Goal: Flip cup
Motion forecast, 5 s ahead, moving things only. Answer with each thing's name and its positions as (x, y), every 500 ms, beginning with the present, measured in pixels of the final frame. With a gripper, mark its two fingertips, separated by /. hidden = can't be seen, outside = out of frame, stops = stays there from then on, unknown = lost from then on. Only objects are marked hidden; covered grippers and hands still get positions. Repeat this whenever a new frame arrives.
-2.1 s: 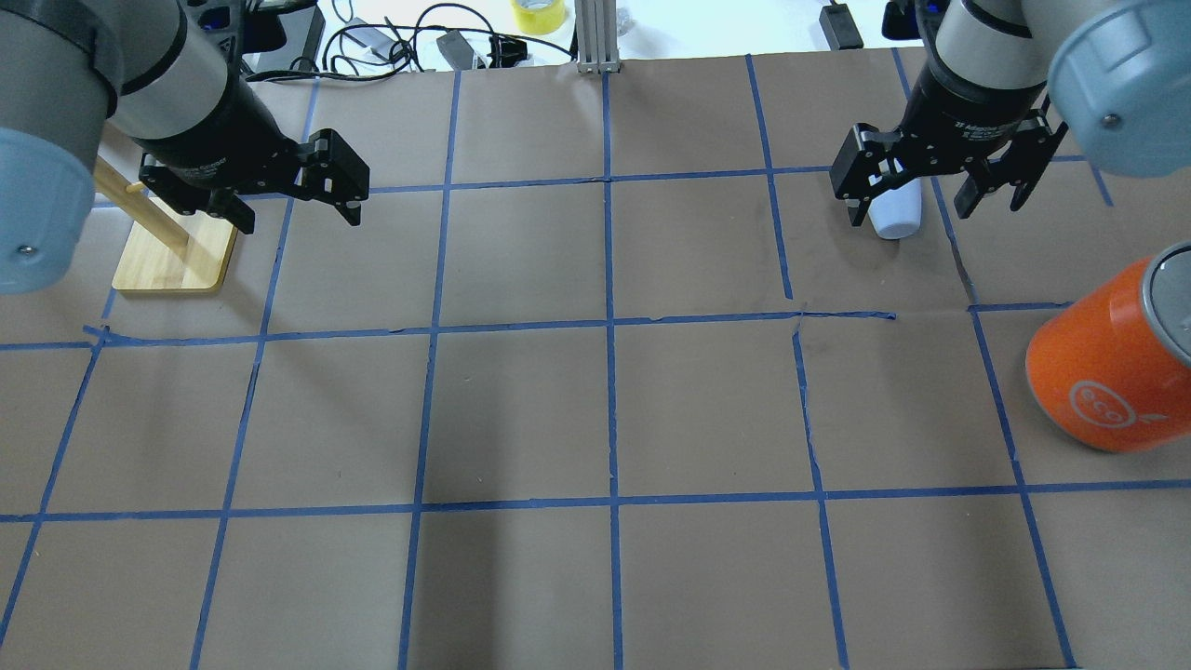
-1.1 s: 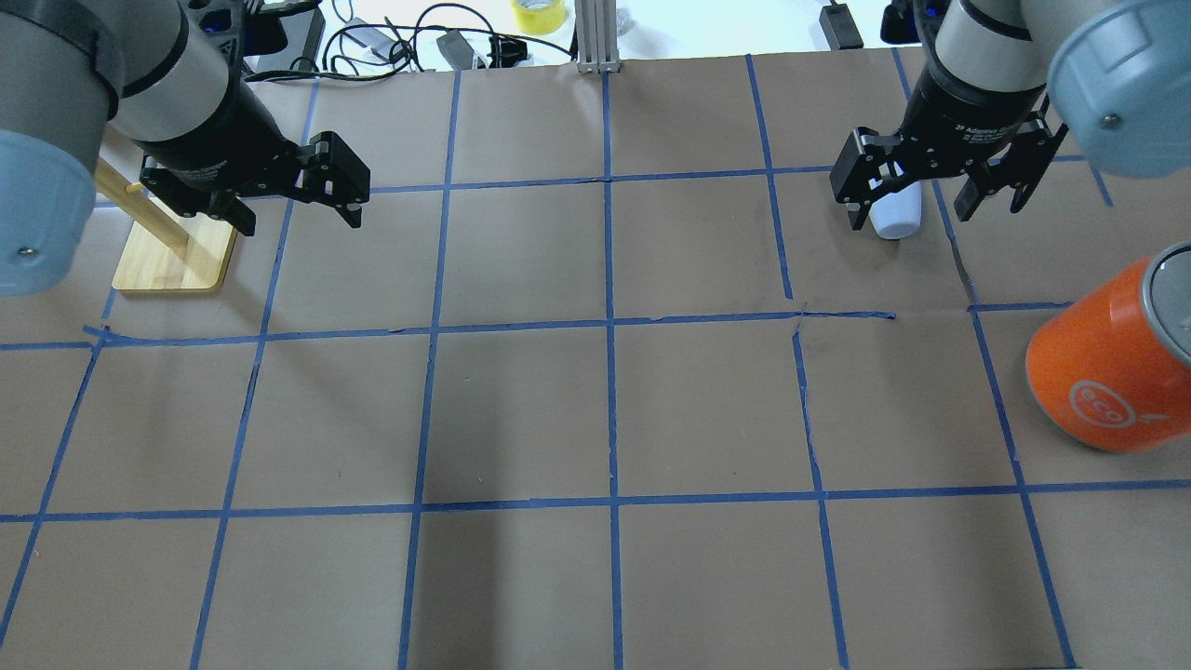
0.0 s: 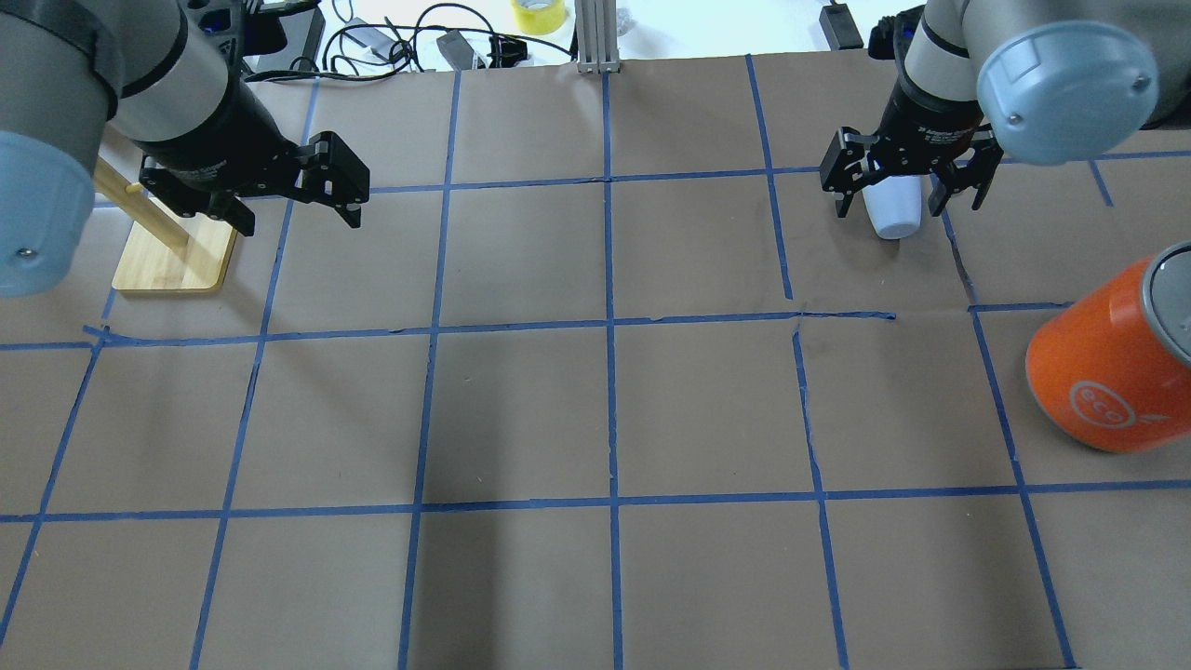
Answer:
pale blue cup: (891, 194) (891, 194) (891, 194) (891, 194) (891, 194) (890, 193) (887, 192) (849, 161) (757, 140) (624, 185) (558, 231)
robot's right gripper: (844, 209)/(930, 208) (843, 176)/(924, 176) (845, 178)/(923, 183) (858, 185)/(927, 180) (863, 201)/(927, 195) (860, 211)/(923, 205) (863, 208)/(916, 203) (841, 174)/(893, 165) (694, 172)/(744, 151) (594, 233)/(627, 192) (545, 275)/(547, 227)

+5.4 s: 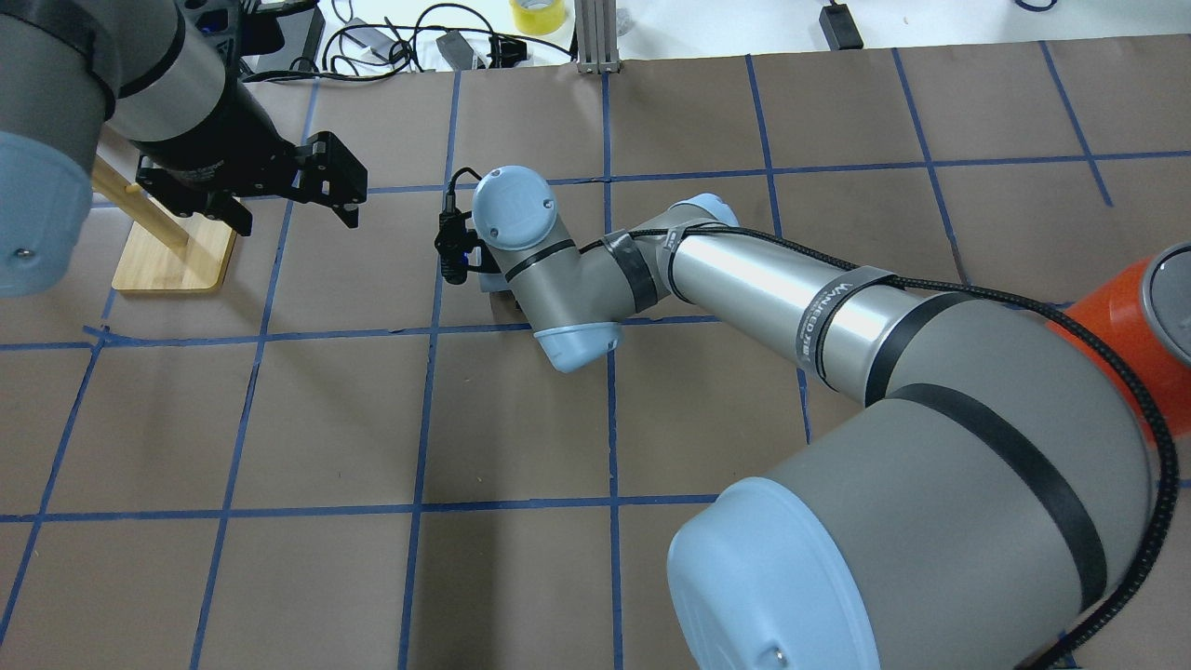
pale blue cup: (508, 266) (508, 276) (508, 277) (508, 277) (508, 277) (508, 277) (508, 277) (508, 277) (509, 276) (516, 272) (480, 228)
robot's left gripper: (255, 226)/(351, 218) (254, 226)/(351, 218) (246, 228)/(343, 219) (243, 230)/(340, 220) (247, 227)/(341, 216) (306, 230)/(385, 214) (388, 239)/(447, 219) (443, 275)/(491, 247) (485, 278)/(522, 241) (509, 261)/(518, 252) (491, 209)/(494, 205)
robot's right gripper: (522, 294)/(516, 246) (522, 296)/(513, 248) (523, 300)/(513, 245) (542, 285)/(534, 223) (596, 237)/(613, 172) (717, 198)/(760, 143) (773, 176)/(847, 141) (792, 166)/(885, 150) (803, 159)/(897, 146) (832, 148)/(929, 141) (840, 146)/(938, 139)

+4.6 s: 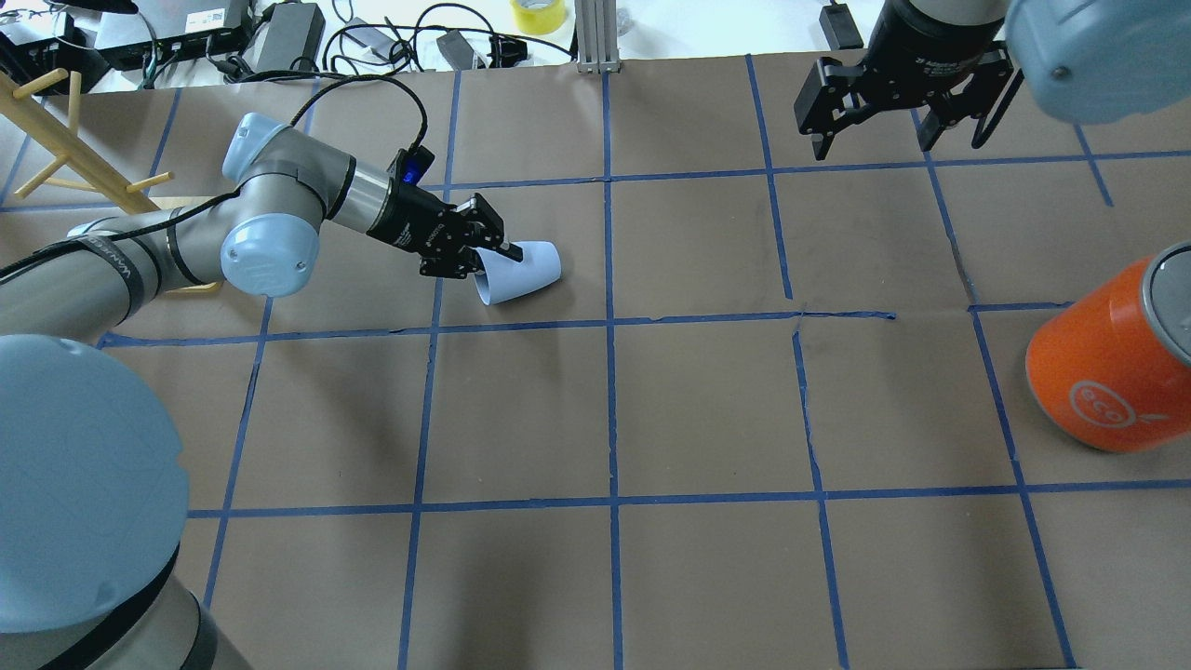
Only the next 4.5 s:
pale blue cup: (517, 272) (475, 223) (428, 208) (346, 205) (341, 218) stops
robot's left gripper: (509, 257)/(516, 249) (486, 203)/(489, 200) (403, 195)/(408, 194) (368, 203)/(372, 204) (360, 220)/(365, 221) (347, 218)/(369, 222) (315, 175)/(378, 188) (290, 143)/(370, 156) (281, 177)/(373, 181) (292, 181)/(389, 170)
robot's right gripper: (834, 148)/(931, 141) (841, 146)/(938, 139) (841, 148)/(939, 141) (843, 150)/(941, 144) (843, 151)/(941, 144) (844, 151)/(942, 144) (845, 152)/(942, 144) (845, 152)/(942, 145) (845, 153)/(942, 145) (849, 172)/(948, 164)

